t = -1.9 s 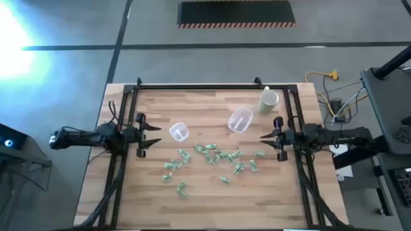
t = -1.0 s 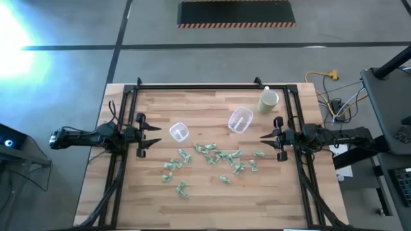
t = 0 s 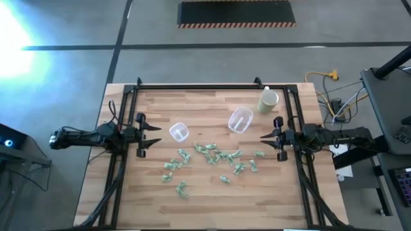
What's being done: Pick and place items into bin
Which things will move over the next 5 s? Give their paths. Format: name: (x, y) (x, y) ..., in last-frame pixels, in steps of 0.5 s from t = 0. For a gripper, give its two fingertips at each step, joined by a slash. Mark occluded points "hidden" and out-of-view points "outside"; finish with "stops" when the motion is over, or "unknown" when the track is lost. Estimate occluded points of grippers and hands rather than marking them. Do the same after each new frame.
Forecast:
robot's left gripper: (162, 130)/(162, 139) (162, 130)/(162, 139) (162, 130)/(162, 139) (162, 130)/(162, 139) (161, 129)/(161, 137) (160, 128)/(160, 137) (161, 130)/(161, 138) (166, 138)/(165, 146) (173, 145)/(170, 153) (176, 147)/(174, 155) (177, 149)/(174, 157)
robot's right gripper: (260, 141)/(260, 138) (261, 140)/(260, 138) (263, 137)/(263, 135) (268, 133)/(268, 130) (264, 132)/(264, 130) (259, 135)/(259, 133) (258, 134)/(258, 132) (245, 137)/(245, 134) (251, 146)/(251, 144) (256, 152)/(257, 150) (259, 154)/(259, 152)

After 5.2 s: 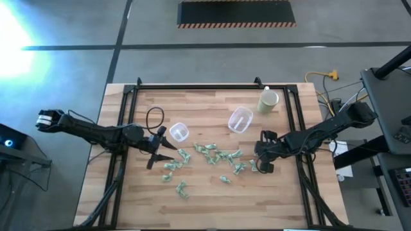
green wrapped candy: (259, 154) (259, 154) (259, 154) (255, 147) (250, 141) (247, 129) (244, 118) (241, 114) (239, 119) (237, 123) (237, 124)
robot's right gripper: (259, 154)/(259, 152) (259, 156)/(260, 151) (260, 156)/(261, 150) (261, 152)/(261, 152) (251, 139)/(251, 139) (248, 117)/(248, 117) (244, 115)/(244, 115) (244, 116)/(244, 116) (240, 117)/(243, 114) (234, 126)/(236, 121) (234, 126)/(236, 122)

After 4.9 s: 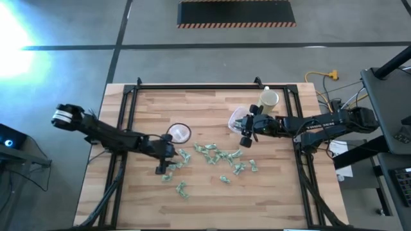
green wrapped candy: (177, 163) (177, 163) (176, 162) (176, 162) (176, 162) (175, 163) (178, 157) (181, 150) (181, 142) (180, 137) (181, 136)
robot's left gripper: (179, 155)/(177, 163) (179, 156)/(178, 163) (177, 158)/(176, 159) (175, 160)/(175, 160) (176, 156)/(175, 161) (175, 159)/(174, 162) (176, 159)/(176, 159) (180, 148)/(180, 148) (179, 135)/(179, 135) (178, 132)/(179, 133) (179, 131)/(180, 136)
robot's right gripper: (235, 126)/(236, 122) (235, 126)/(236, 122) (235, 127)/(236, 123) (235, 127)/(236, 123) (235, 127)/(236, 123) (236, 127)/(237, 123) (236, 126)/(237, 124) (236, 126)/(237, 124) (236, 126)/(237, 124) (236, 126)/(237, 124) (234, 145)/(234, 143)

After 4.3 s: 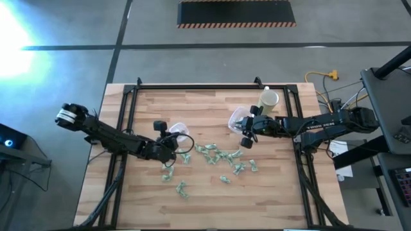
green wrapped candy: (236, 154) (236, 154) (236, 154) (236, 154) (236, 154) (236, 154) (234, 139) (236, 131) (239, 124) stops
robot's left gripper: (179, 133)/(179, 133) (177, 129)/(179, 134) (179, 133)/(180, 138) (178, 133)/(180, 138) (178, 133)/(180, 138) (178, 133)/(180, 138) (178, 133)/(180, 138) (178, 133)/(180, 138) (178, 133)/(180, 138) (182, 154)/(181, 159) (186, 156)/(185, 162)
robot's right gripper: (236, 126)/(237, 124) (234, 134)/(235, 132) (235, 155)/(235, 152) (236, 154)/(235, 151) (236, 155)/(236, 153) (236, 153)/(236, 153) (235, 139)/(235, 139) (240, 122)/(240, 122) (240, 121)/(242, 118) (237, 127)/(239, 122) (237, 129)/(238, 125)

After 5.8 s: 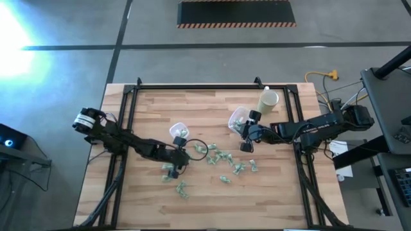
green wrapped candy: (187, 159) (187, 159) hidden hidden (180, 135) stops
green wrapped candy: (230, 159) (230, 159) (230, 159) (230, 159) (230, 159) (230, 159) (230, 159) (230, 159) (230, 159) (230, 159) (232, 150)
robot's left gripper: (190, 159)/(189, 164) (188, 162)/(188, 162) (190, 160)/(190, 160) (186, 136)/(186, 136) (181, 132)/(181, 132) (179, 131)/(179, 133) (180, 129)/(181, 135) stops
robot's right gripper: (237, 129)/(238, 126) (237, 129)/(238, 127) (237, 129)/(238, 127) (237, 129)/(238, 127) (237, 130)/(238, 127) (237, 130)/(238, 127) (234, 146)/(234, 144) (231, 156)/(231, 153) (230, 161)/(230, 156) (231, 161)/(231, 157) (231, 156)/(231, 156)

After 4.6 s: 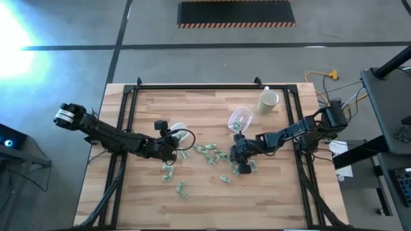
green wrapped candy: (230, 159) (232, 148) (237, 132) (240, 124) stops
green wrapped candy: (184, 153) (184, 153) (184, 153) (184, 153) (184, 153) (184, 153) (184, 153) hidden hidden hidden (192, 146)
robot's left gripper: (179, 132)/(180, 137) (179, 132)/(180, 137) (179, 132)/(180, 137) (179, 132)/(180, 137) (180, 135)/(181, 141) (186, 149)/(186, 155) (186, 150)/(186, 156) (187, 155)/(186, 161) (186, 158)/(185, 163) (185, 161)/(185, 162) (193, 154)/(193, 154)
robot's right gripper: (231, 160)/(231, 157) (231, 155)/(231, 154) (238, 124)/(238, 124) (240, 121)/(241, 121) (239, 122)/(241, 118) (237, 129)/(238, 124) stops

